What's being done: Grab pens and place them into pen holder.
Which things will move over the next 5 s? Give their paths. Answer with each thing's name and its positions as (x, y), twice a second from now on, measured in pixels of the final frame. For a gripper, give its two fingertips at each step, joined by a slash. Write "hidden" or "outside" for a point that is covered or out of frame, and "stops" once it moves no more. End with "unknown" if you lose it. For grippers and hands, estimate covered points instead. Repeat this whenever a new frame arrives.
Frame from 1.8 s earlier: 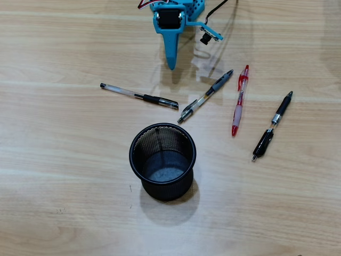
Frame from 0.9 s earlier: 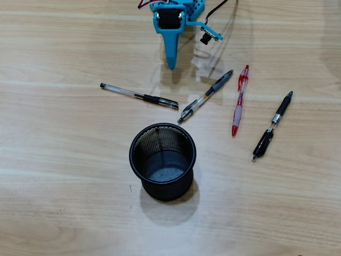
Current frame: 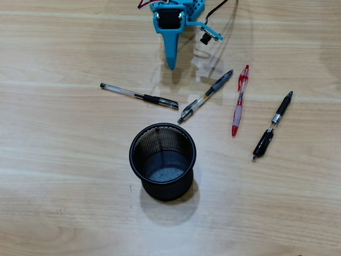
clear pen with black cap: (140, 96) (140, 96) (140, 96) (140, 96) (140, 96) (140, 96) (141, 93) (137, 78) (135, 51) (139, 51) (148, 105)
blue robot gripper: (172, 69)/(173, 68) (160, 64)/(161, 62) (150, 54)/(152, 51) (140, 53)/(144, 46) (132, 85)/(141, 65) (124, 118)/(138, 85) (133, 104)/(139, 88) (133, 82)/(137, 75) (129, 51)/(137, 48) (135, 56)/(147, 58) (143, 113)/(157, 113)

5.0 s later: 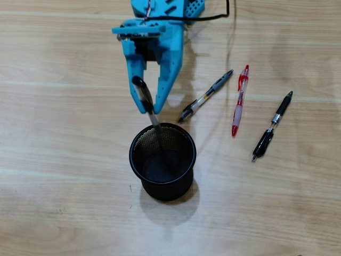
clear pen with black cap: (148, 105) (148, 159) (88, 223) (78, 223) stops
clear pen with gray grip: (206, 97) (206, 97) (206, 97) (206, 97) (206, 97) (206, 97) (206, 97) (206, 97) (204, 92) (201, 87) (176, 71)
blue robot gripper: (143, 113)/(157, 113) (126, 135)/(157, 135) (151, 127)/(168, 127) (169, 102)/(176, 103) (182, 73)/(187, 75) (187, 67)/(203, 73) (194, 81)/(212, 90) (197, 86)/(215, 97) (200, 85)/(212, 93) (202, 83)/(209, 88) (174, 70)/(184, 72)

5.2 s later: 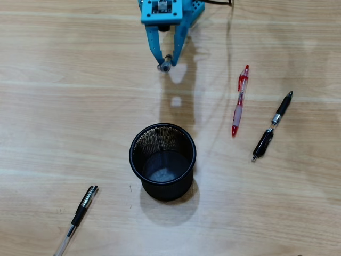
clear pen with gray grip: (166, 64) (173, 68) (174, 131) (169, 159) (159, 163) (154, 158) stops
red pen: (240, 100) (240, 100) (240, 100) (240, 100) (240, 100) (240, 100) (240, 100) (240, 100) (240, 100) (245, 101) (253, 102)
blue robot gripper: (162, 65)/(174, 66) (166, 83)/(181, 83) (167, 138)/(182, 138) (158, 151)/(175, 151) (164, 145)/(175, 145) (192, 108)/(197, 109) (225, 80)/(231, 81) (234, 82)/(245, 82) (227, 95)/(249, 94) (234, 101)/(254, 102) (249, 100)/(258, 101)

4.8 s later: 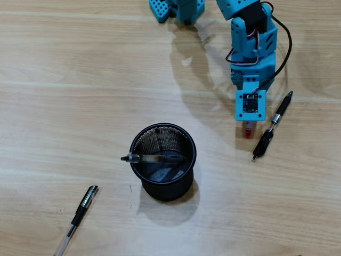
red pen: (252, 102) (254, 102) (229, 94) (206, 76) (184, 91) (163, 148) (167, 164) (167, 174) stops
blue robot gripper: (247, 100)/(258, 101) (250, 101)/(258, 101) (224, 99)/(235, 98) (197, 81)/(211, 76) (176, 102)/(191, 101) (155, 151)/(170, 150) (177, 150)/(187, 149) (220, 133)/(225, 133) (285, 88)/(290, 89) (281, 90)/(296, 92) (275, 97)/(300, 99)

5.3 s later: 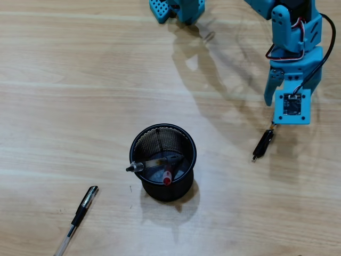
clear pen with gray grip: (155, 163) (155, 163) (155, 163) (155, 163) (155, 163) (155, 163) (155, 163) (155, 163) (155, 163) (154, 160) (152, 157)
black pen with silver band: (273, 126) (273, 126) (285, 129) (280, 125) (237, 102) (198, 72) (181, 75) (154, 121) (150, 155) (152, 162) (153, 162)
blue robot gripper: (269, 106)/(299, 107) (265, 118)/(296, 122) (280, 120)/(297, 123) (276, 117)/(286, 119) (233, 99)/(244, 100) (192, 80)/(207, 78) (177, 90)/(193, 88) (152, 133)/(168, 132) (141, 144)/(162, 143) (153, 119)/(168, 118) (169, 86)/(175, 86)

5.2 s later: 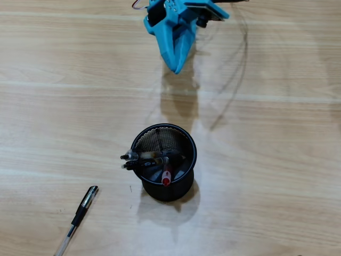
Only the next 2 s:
blue robot gripper: (175, 73)/(178, 73) (175, 72)/(177, 71) (174, 70)/(175, 69) (177, 70)/(177, 68) (184, 69)/(184, 68)

